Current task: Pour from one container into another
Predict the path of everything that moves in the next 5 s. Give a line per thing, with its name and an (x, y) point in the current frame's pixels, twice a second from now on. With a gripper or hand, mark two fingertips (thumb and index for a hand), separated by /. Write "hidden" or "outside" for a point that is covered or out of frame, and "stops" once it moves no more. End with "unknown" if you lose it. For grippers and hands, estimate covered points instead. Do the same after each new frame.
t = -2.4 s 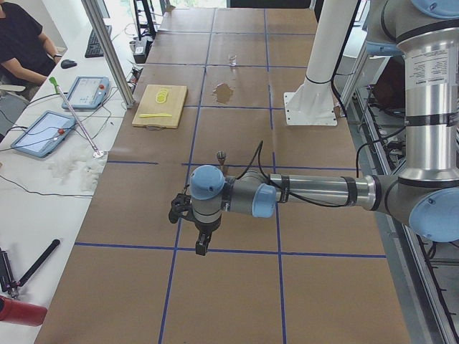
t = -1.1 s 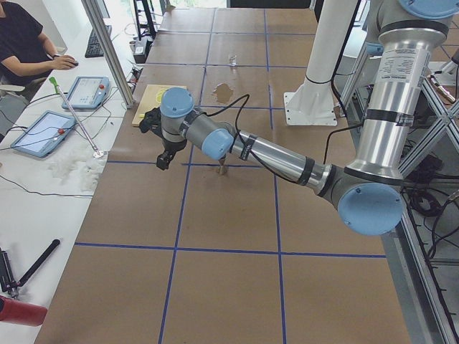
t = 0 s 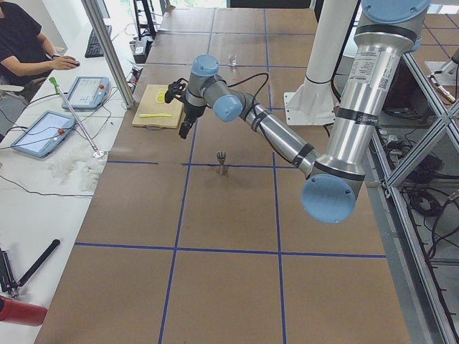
robot's left gripper: (186, 137)/(195, 121) (222, 134)/(225, 118) (248, 141)/(246, 126) (256, 156)/(251, 142) (247, 165)/(241, 150) (239, 164)/(233, 150) (230, 171)/(224, 158) (226, 173)/(221, 161) (223, 171)/(219, 160) (221, 171)/(217, 161) (219, 170)/(216, 162)
robot's right gripper: outside (229, 7)/(230, 2) (230, 13)/(231, 8) (230, 16)/(231, 10) (230, 15)/(231, 10) (230, 15)/(231, 10) (231, 14)/(231, 9) (231, 14)/(233, 8) (233, 19)/(235, 13) (236, 23)/(238, 17) (236, 24)/(238, 18)

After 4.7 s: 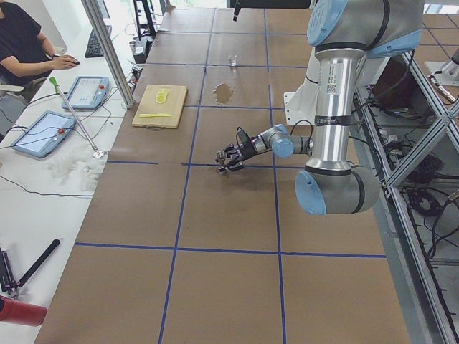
steel jigger: (222, 163) (219, 154) (217, 145) (214, 136) (213, 116) (212, 98) (211, 87) (210, 84) (210, 83) (211, 83) (213, 82)
person's hand: (72, 61)/(80, 63) (72, 61)/(79, 63) (72, 61)/(79, 63) (71, 61)/(78, 63) (71, 61)/(77, 63) (71, 61)/(77, 63) (71, 61)/(77, 63) (71, 61)/(78, 63) (71, 61)/(78, 63) (67, 65)/(73, 67) (57, 72)/(62, 75)
robot's left gripper: (220, 170)/(217, 162) (218, 169)/(216, 163) (215, 164)/(214, 161) (211, 148)/(210, 144) (208, 123)/(208, 119) (208, 103)/(209, 100) (207, 92)/(208, 90) (206, 90)/(207, 87) (205, 90)/(207, 87) (206, 89)/(207, 87) (209, 86)/(211, 83)
robot's right gripper: (236, 23)/(238, 18) (236, 24)/(239, 18) (237, 24)/(239, 18) (237, 23)/(239, 18) (238, 22)/(239, 16) (237, 26)/(237, 19) (238, 36)/(239, 28) (241, 44)/(243, 38) (242, 52)/(243, 44) (240, 55)/(241, 45) (239, 59)/(240, 49)

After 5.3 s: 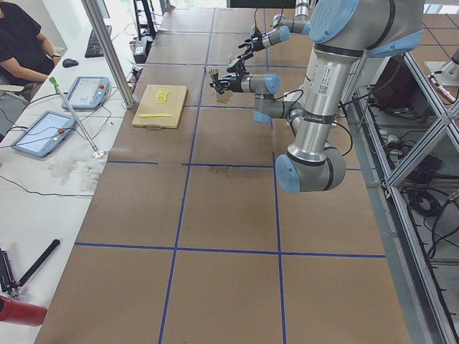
robot's right gripper: (239, 59)/(240, 50) (238, 65)/(239, 56) (237, 67)/(238, 58) (234, 65)/(236, 56) stops

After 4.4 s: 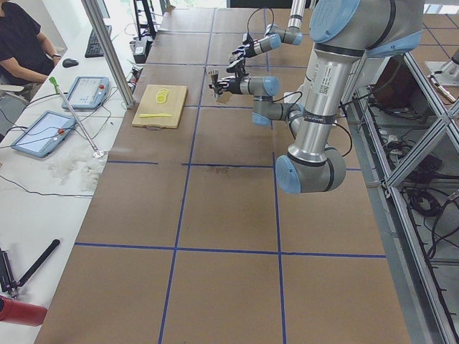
steel jigger: (214, 82) (214, 82) (214, 82) (215, 82) (215, 82) (215, 82) (216, 84) (218, 86) (221, 87) (226, 86) (228, 83)
small clear glass: (232, 61) (232, 61) (232, 61) (232, 61) (231, 61) (231, 61) (228, 59) (224, 56) (223, 55) stops
robot's left gripper: (211, 87)/(213, 85) (211, 87)/(213, 85) (211, 87)/(213, 85) (211, 87)/(213, 85) (211, 87)/(213, 85) (211, 87)/(213, 85) (212, 87)/(214, 85) (214, 91)/(216, 89) (219, 90)/(221, 88) (223, 91)/(225, 89) (226, 87)/(228, 85)
robot's right gripper: (232, 65)/(233, 57) (231, 65)/(233, 58) (231, 67)/(232, 59) (230, 66)/(232, 59) (229, 65)/(230, 61) (228, 64)/(229, 60) (225, 63)/(225, 59) (222, 62)/(221, 57) (220, 61)/(218, 55) (219, 60)/(217, 55) (220, 58)/(217, 51)

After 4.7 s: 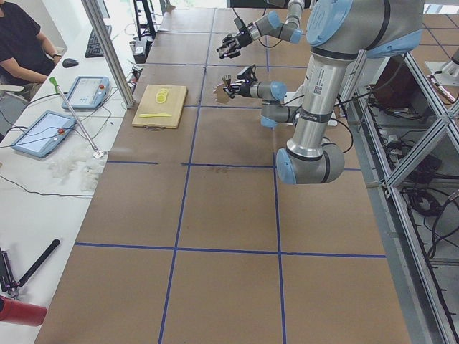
steel jigger: (227, 85) (228, 82) (228, 78) (228, 76) (227, 75) (227, 73) (226, 73) stops
small clear glass: (222, 53) (222, 51) (222, 48) (222, 47) (222, 48) (222, 48) (222, 48) (222, 47) (221, 47) stops
robot's left gripper: (224, 90)/(227, 88) (226, 86)/(228, 84) (226, 83)/(228, 81) (225, 80)/(227, 78) (225, 78)/(227, 76) (224, 77)/(226, 75) (224, 76)/(226, 74) stops
robot's right gripper: (220, 59)/(218, 54) (221, 57)/(217, 50) (221, 54)/(217, 47) (221, 55)/(218, 48) (221, 56)/(217, 48) (221, 56)/(217, 48) (220, 55)/(216, 47) (220, 55)/(216, 47) (219, 53)/(215, 45) stops

